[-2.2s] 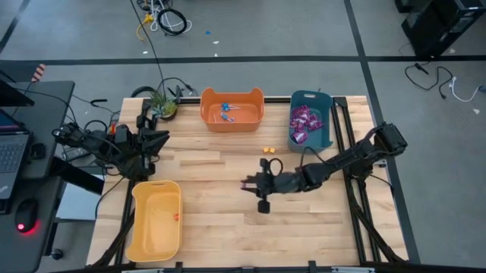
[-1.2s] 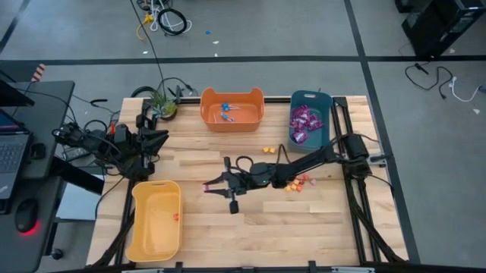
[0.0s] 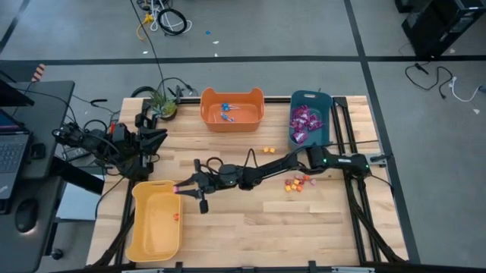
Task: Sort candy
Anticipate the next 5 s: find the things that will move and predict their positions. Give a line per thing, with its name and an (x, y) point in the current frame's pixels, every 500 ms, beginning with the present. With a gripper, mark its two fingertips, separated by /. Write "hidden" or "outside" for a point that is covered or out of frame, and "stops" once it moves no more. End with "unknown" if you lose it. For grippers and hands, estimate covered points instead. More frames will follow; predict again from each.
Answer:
pink square candy: (175, 189) (175, 189) (175, 189) (175, 190) (176, 188) (177, 187) (175, 189) (174, 192) (172, 193) (159, 199) (150, 202)

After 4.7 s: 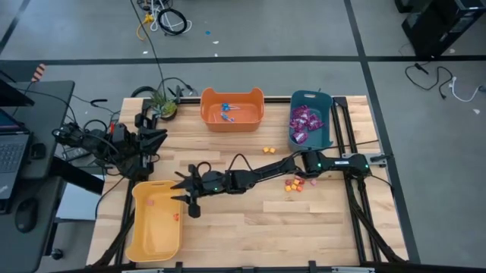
robot's right gripper: (170, 198)/(170, 190) (173, 198)/(172, 189) (209, 202)/(206, 195) (234, 188)/(232, 181) (254, 175)/(253, 169) (267, 156)/(267, 151) (264, 153)/(264, 146) (264, 153)/(264, 145) (264, 153)/(264, 146) (265, 155)/(264, 147) (265, 158)/(265, 152)

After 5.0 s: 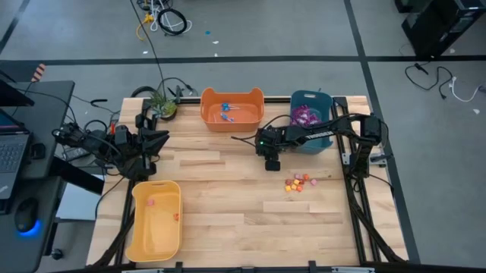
yellow square candy: hidden hidden hidden hidden (234, 167) (223, 172) (214, 177) (211, 178) (208, 179) (194, 183) (178, 190)
robot's right gripper: (265, 158)/(265, 152) (264, 159)/(264, 154) (264, 158)/(264, 155) (260, 160)/(260, 157) (240, 169)/(239, 166) (218, 179)/(217, 175) (213, 181)/(213, 177) (211, 181)/(210, 176) (210, 180)/(209, 176) (193, 188)/(193, 184) (179, 193)/(178, 189)

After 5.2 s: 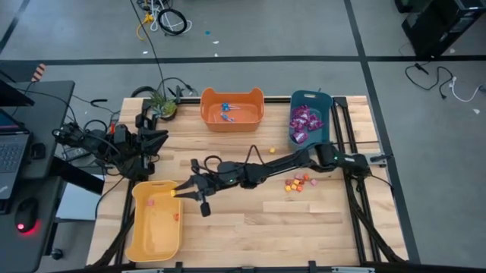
yellow square candy: (173, 193) (169, 192) (169, 192) (169, 191) (171, 189) (169, 195) (163, 204) stops
robot's right gripper: (174, 196)/(173, 192) (169, 195)/(169, 192) (170, 196)/(169, 192) (171, 196)/(170, 193) (173, 195)/(173, 191) (173, 194)/(172, 189) (173, 195)/(173, 189) (177, 195)/(177, 189) (211, 187)/(210, 182) (239, 179)/(239, 174) (265, 156)/(267, 152)

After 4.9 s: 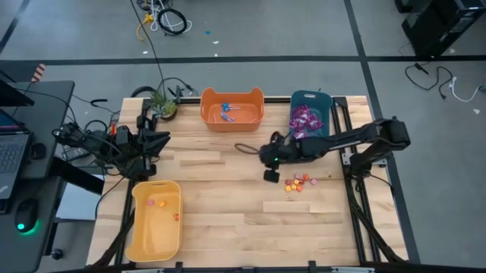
robot's right gripper: (261, 161)/(262, 157) (269, 153)/(270, 148) (270, 156)/(272, 148) (273, 160)/(275, 152) (275, 160)/(277, 153) (260, 150)/(260, 142) (272, 158)/(269, 151) (274, 156)/(270, 149) stops

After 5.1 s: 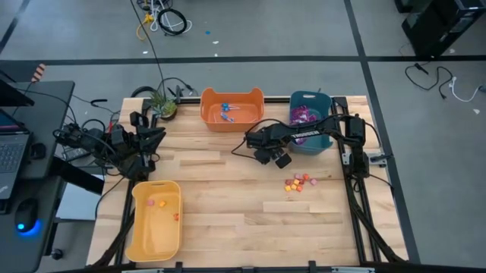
yellow square candy: hidden hidden hidden hidden hidden hidden (216, 168) (205, 175) (196, 179) (183, 182) (175, 184)
robot's right gripper: (272, 153)/(269, 149) (268, 156)/(266, 152) (268, 157)/(265, 151) (268, 157)/(266, 152) (267, 156)/(266, 154) (244, 160)/(244, 158) (214, 169)/(214, 167) (207, 175)/(207, 173) (200, 179)/(200, 176) (182, 185)/(182, 182) (174, 186)/(174, 184)

